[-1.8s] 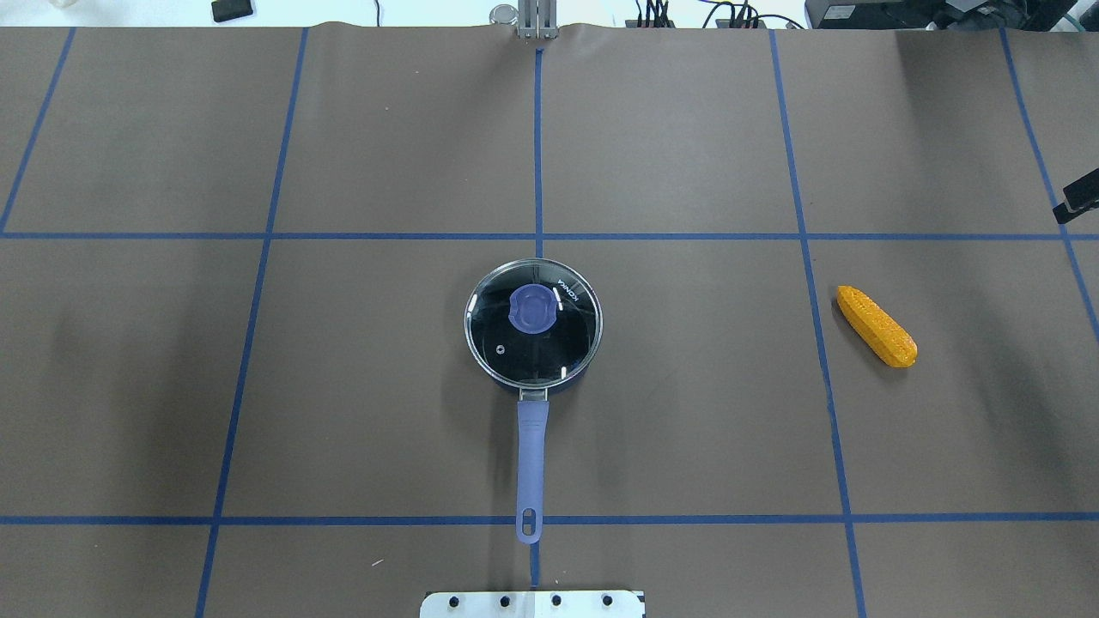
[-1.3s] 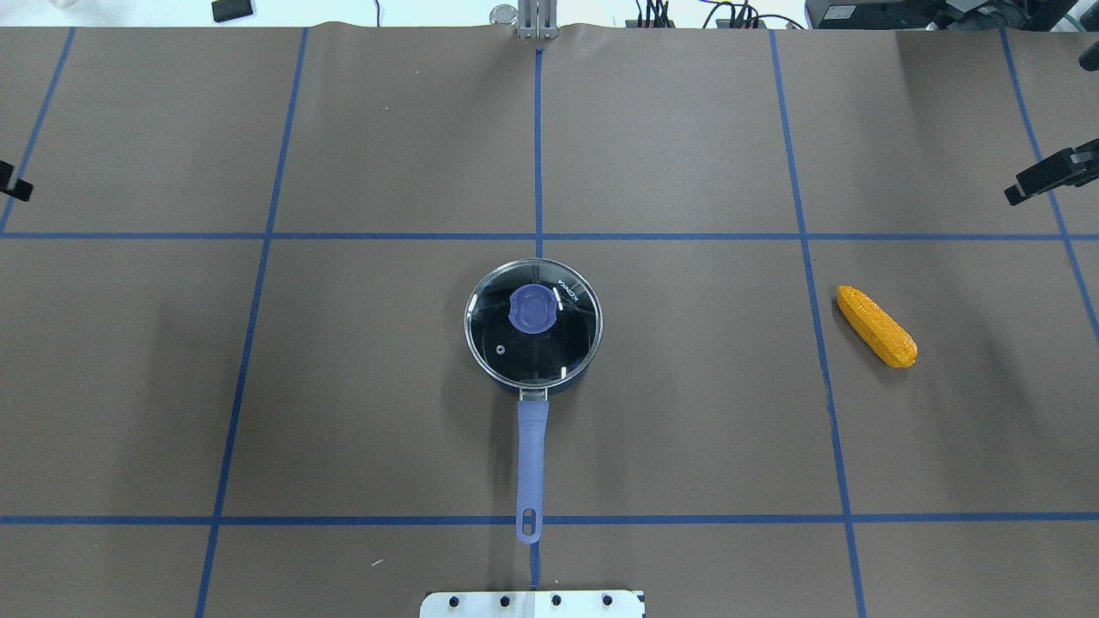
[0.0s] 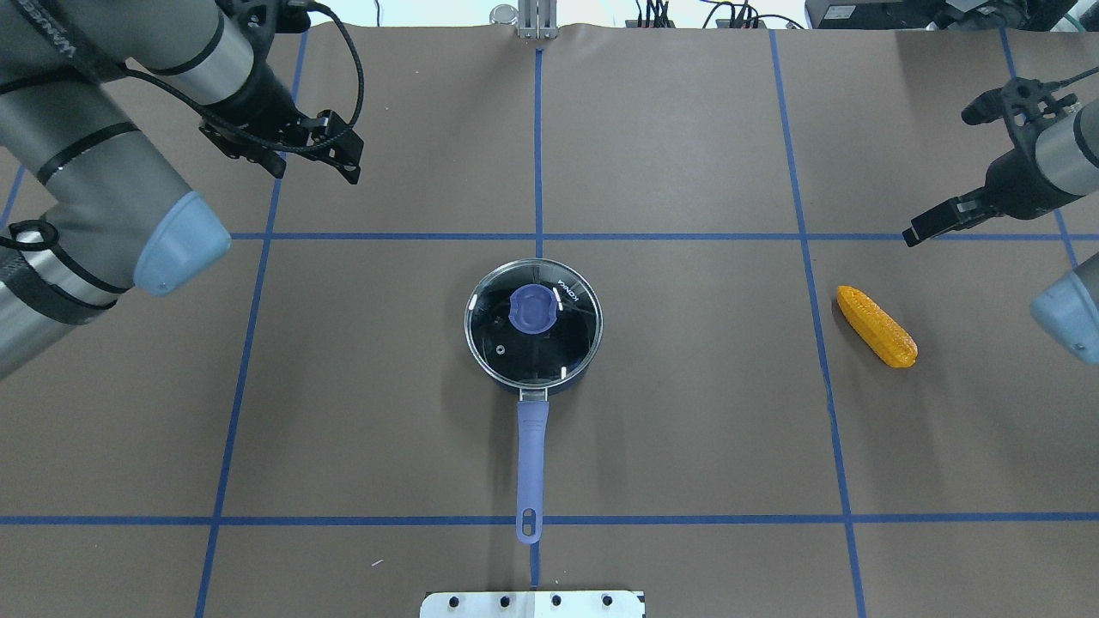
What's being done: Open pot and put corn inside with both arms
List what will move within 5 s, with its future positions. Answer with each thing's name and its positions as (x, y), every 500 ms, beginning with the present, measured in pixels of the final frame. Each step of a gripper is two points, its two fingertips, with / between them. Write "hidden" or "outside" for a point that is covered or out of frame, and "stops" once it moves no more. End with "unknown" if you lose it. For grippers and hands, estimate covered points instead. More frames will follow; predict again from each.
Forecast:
yellow corn cob: (876, 326) (876, 326) (876, 326) (875, 327) (874, 328) (873, 326) (873, 316) (853, 292) (814, 267) (780, 259) (769, 262)
robot's left gripper: (286, 171)/(354, 176) (368, 197)/(438, 207) (410, 227)/(482, 240) (420, 239)/(492, 250) (419, 240)/(492, 251) (418, 240)/(491, 251) (419, 242)/(492, 252) (451, 271)/(525, 279) (487, 279)/(560, 291) (494, 291)/(565, 305) (499, 299)/(567, 313)
robot's right gripper: (907, 240)/(961, 223) (864, 285)/(915, 262) (859, 311)/(906, 285) (866, 334)/(909, 305) (865, 347)/(904, 320) (864, 353)/(886, 337) (867, 341)/(889, 326) (840, 311)/(863, 298) (785, 287)/(810, 273) (763, 285)/(787, 271) (758, 289)/(782, 275)

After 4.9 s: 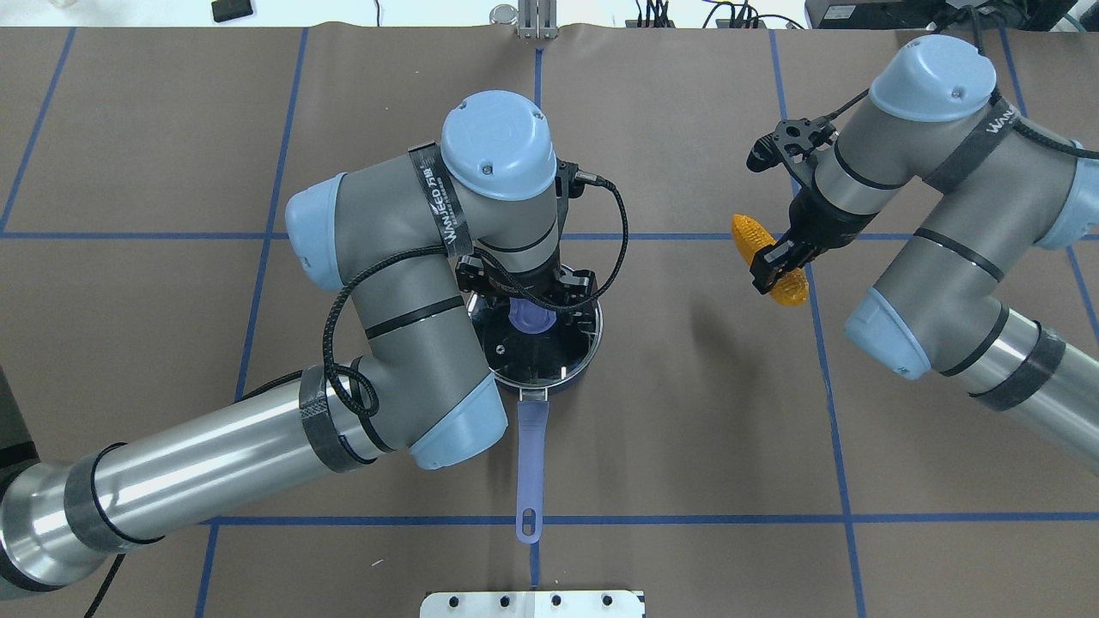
glass lid with blue knob: (534, 323) (534, 323) (534, 323) (533, 321) (503, 296) (458, 261) (384, 222) (292, 197) (221, 189) (189, 188) (163, 195)
yellow corn cob: (769, 261) (767, 265) (764, 269) (756, 271) (710, 286) (646, 307) (587, 326) (558, 329) (551, 316) (545, 307) (538, 321)
robot's left gripper: (497, 299)/(566, 313) (503, 299)/(568, 312) (508, 302)/(558, 312) (512, 301)/(556, 309) (497, 282)/(541, 290) (446, 243)/(490, 252) (366, 198)/(408, 209) (261, 169)/(300, 184) (191, 162)/(228, 181) (165, 162)/(201, 181) (119, 172)/(153, 192)
robot's right gripper: (759, 288)/(784, 274) (755, 293)/(779, 279) (754, 298)/(778, 283) (750, 299)/(774, 284) (702, 308)/(727, 294) (638, 333)/(664, 318) (573, 362)/(601, 346) (543, 361)/(572, 344) (541, 346)/(570, 330) (532, 328)/(562, 312) (506, 330)/(562, 304)

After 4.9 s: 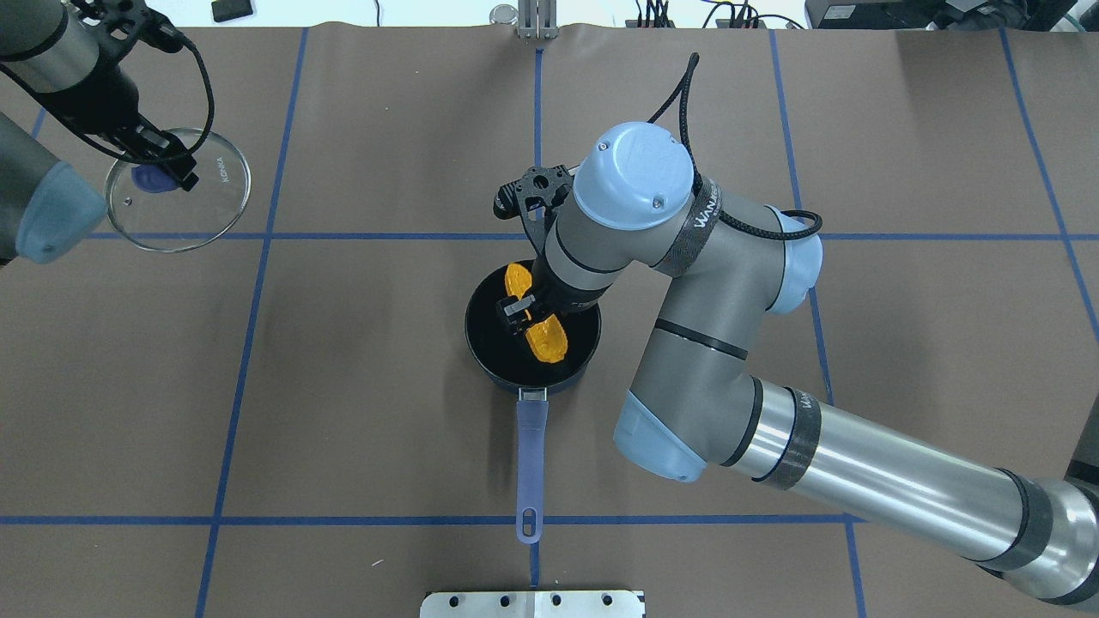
glass lid with blue knob: (179, 191) (115, 217) (65, 272) (67, 293) (68, 300) (72, 300) (81, 302) (97, 307) (105, 315) (109, 318) (114, 319)
yellow corn cob: (536, 314) (543, 340) stops
robot's left gripper: (136, 167)/(171, 187) (62, 210)/(94, 231) (45, 263)/(75, 280) (44, 278)/(74, 293) (44, 280)/(76, 293) (48, 279)/(79, 292) (59, 280)/(89, 293) (77, 285)/(106, 300) (86, 293)/(115, 308) (82, 288)/(121, 310) (70, 270)/(113, 293)
robot's right gripper: (513, 330)/(559, 308) (501, 320)/(563, 292) (509, 297)/(572, 270) (517, 287)/(580, 260) (531, 285)/(592, 257) (535, 283)/(595, 255) (533, 281)/(594, 253) (535, 281)/(596, 253) (537, 282)/(597, 254) (539, 281)/(600, 254) (581, 247)/(642, 221)

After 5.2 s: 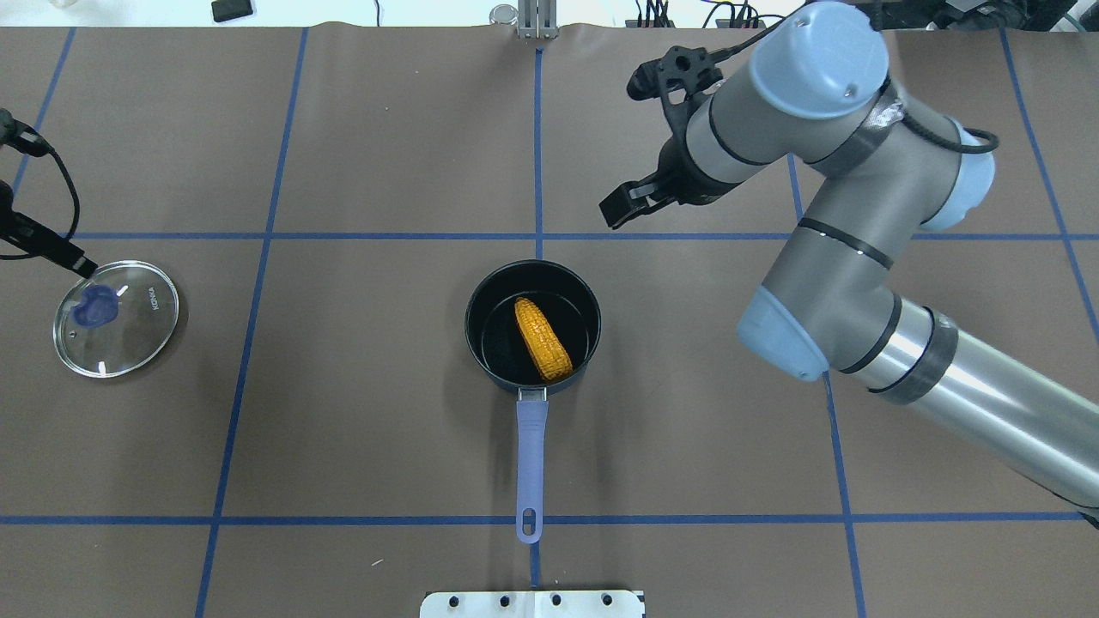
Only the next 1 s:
robot's left gripper: (43, 247)/(89, 270) outside outside
robot's right gripper: (617, 222)/(677, 199) (785, 167)/(847, 153) (1012, 173)/(1081, 153)

